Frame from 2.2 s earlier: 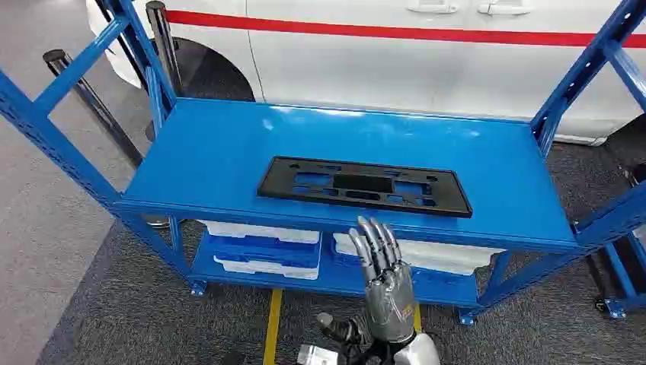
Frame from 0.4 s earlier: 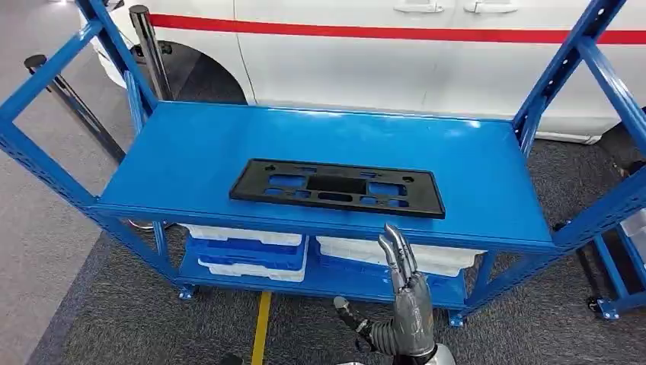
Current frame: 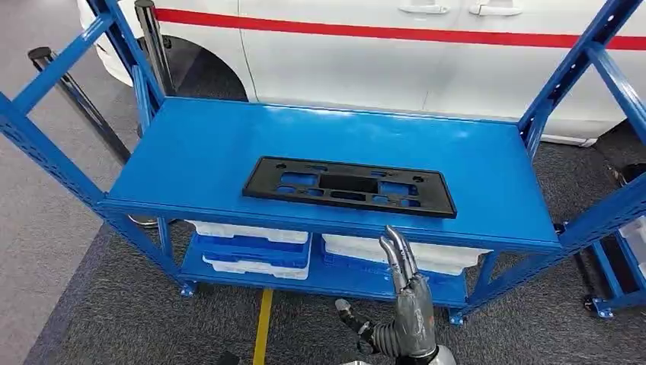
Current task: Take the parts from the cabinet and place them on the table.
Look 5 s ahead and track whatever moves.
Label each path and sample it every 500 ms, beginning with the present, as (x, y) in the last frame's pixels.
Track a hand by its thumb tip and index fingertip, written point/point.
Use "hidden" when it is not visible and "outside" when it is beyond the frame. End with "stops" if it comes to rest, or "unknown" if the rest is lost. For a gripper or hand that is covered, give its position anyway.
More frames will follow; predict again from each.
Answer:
black license plate holder: (349, 187) (335, 186) (337, 186) (338, 187) (340, 195) (340, 212) (334, 242) (328, 271) stops
robot hand: (340, 303)/(383, 239) (347, 306)/(395, 234) (356, 301)/(397, 235) (364, 296)/(398, 237) (380, 295)/(410, 240) (393, 299)/(418, 244) (393, 308)/(412, 249) (393, 316)/(406, 255) (394, 328)/(398, 265) (395, 331)/(395, 271) (391, 347)/(380, 288)

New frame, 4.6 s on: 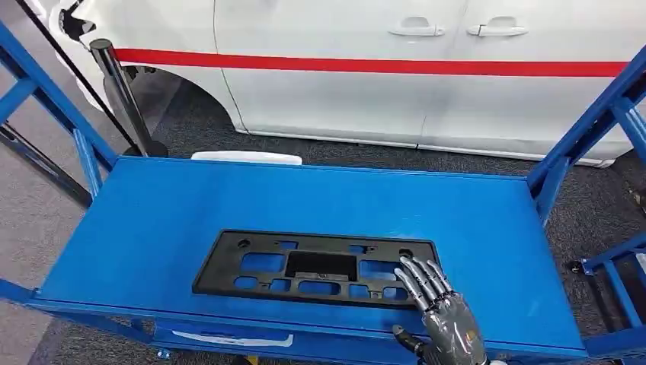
black license plate holder: (322, 268) (335, 271) (334, 270) (332, 269) (329, 268) (325, 267) (322, 266) (320, 265) (319, 264) (316, 261) (309, 258)
robot hand: (396, 329)/(396, 270) (389, 353)/(374, 295) (396, 363)/(377, 306) (404, 363)/(380, 306) (406, 362)/(378, 302) (407, 349)/(383, 289) (411, 330)/(393, 271) (414, 312)/(399, 256) (416, 295)/(404, 242) (410, 278)/(396, 229) (401, 263)/(388, 231)

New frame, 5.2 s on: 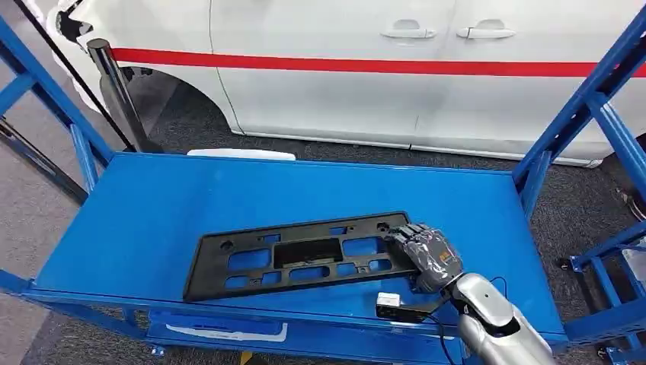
black license plate holder: (305, 257) (302, 249) (260, 283) (240, 305) (229, 320) (236, 315) (240, 305) (244, 300) stops
robot hand: (398, 257)/(388, 236) (399, 253)/(389, 235) (382, 298)/(376, 274) (397, 309)/(392, 275) (413, 316)/(410, 273) (414, 316)/(410, 273) (416, 315)/(416, 275) stops

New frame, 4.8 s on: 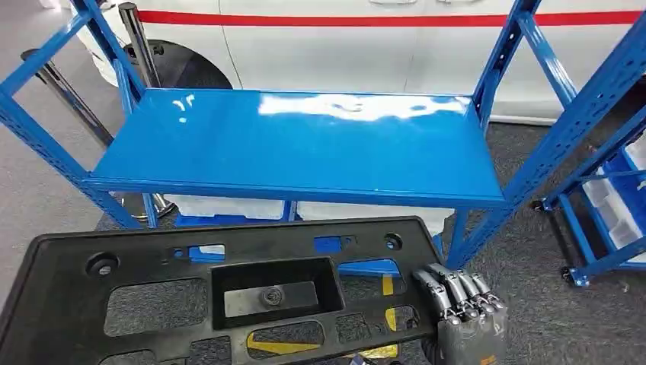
black license plate holder: (244, 296) (244, 296) (244, 296) (245, 294) (246, 291) (249, 290) (255, 292) (271, 287) (288, 273) (292, 269) (297, 268)
robot hand: (416, 313)/(416, 273) (416, 313)/(415, 273) (416, 312)/(414, 273) (417, 312)/(416, 272) (420, 312)/(420, 272) (426, 314)/(427, 275) (432, 319)/(437, 279) (444, 323)/(450, 285) (456, 324)/(462, 287) (461, 325)/(468, 288) (469, 326)/(475, 288)

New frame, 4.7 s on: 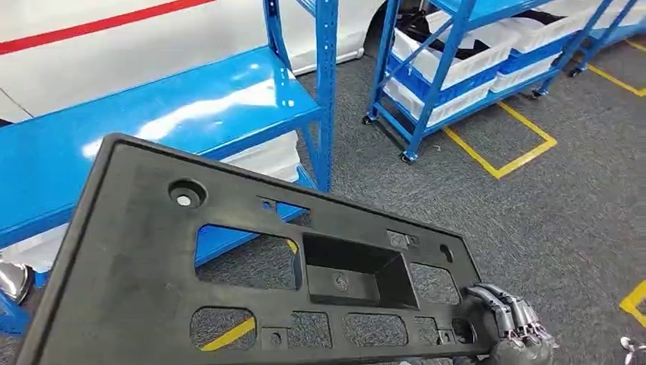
black license plate holder: (291, 270) (300, 266) (310, 262) (318, 260) (315, 264) (326, 258) (336, 267) (345, 264) (332, 269) (335, 261) (338, 258)
robot hand: (462, 326)/(468, 288) (473, 326)/(479, 288) (484, 326)/(490, 288) (493, 327)/(499, 288) (494, 328)/(501, 289) (499, 331)/(505, 292) (505, 343)/(511, 304) (511, 347)/(515, 310) (507, 347)/(512, 309) stops
human hand: outside outside outside outside outside outside (623, 123)/(621, 139) (565, 93)/(563, 106) (503, 73)/(504, 85) (441, 53)/(442, 66) (378, 45)/(382, 57)

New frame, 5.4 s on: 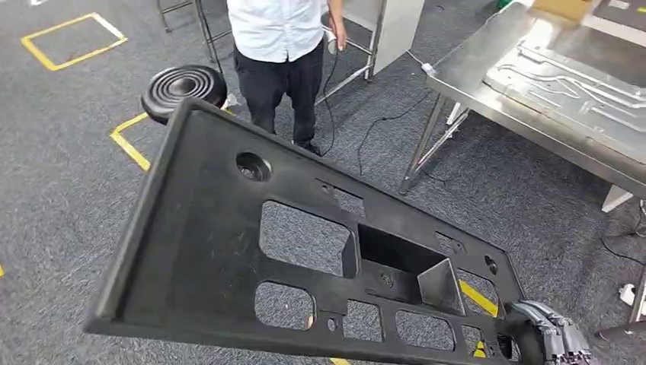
black license plate holder: (339, 259) (346, 257) (345, 258) (348, 254) (339, 261) (322, 271) (317, 268) (307, 269) (295, 272) (279, 281) (267, 293)
robot hand: (508, 343)/(513, 305) (517, 343)/(523, 305) (520, 342)/(527, 303) (519, 340)/(527, 301) (505, 340)/(513, 303) (483, 338)/(490, 303) (480, 338)/(486, 302) (476, 334)/(481, 298) (470, 330)/(475, 293) (462, 326)/(466, 288) (456, 326)/(460, 286)
human hand: (335, 39)/(340, 50) (279, 40)/(285, 51) (223, 42)/(233, 53) (151, 67)/(164, 75) (119, 74)/(131, 82) (105, 80)/(117, 89) (102, 84)/(114, 92) (95, 87)/(108, 95) (86, 90)/(100, 97) (78, 96)/(92, 103) (70, 104)/(84, 112)

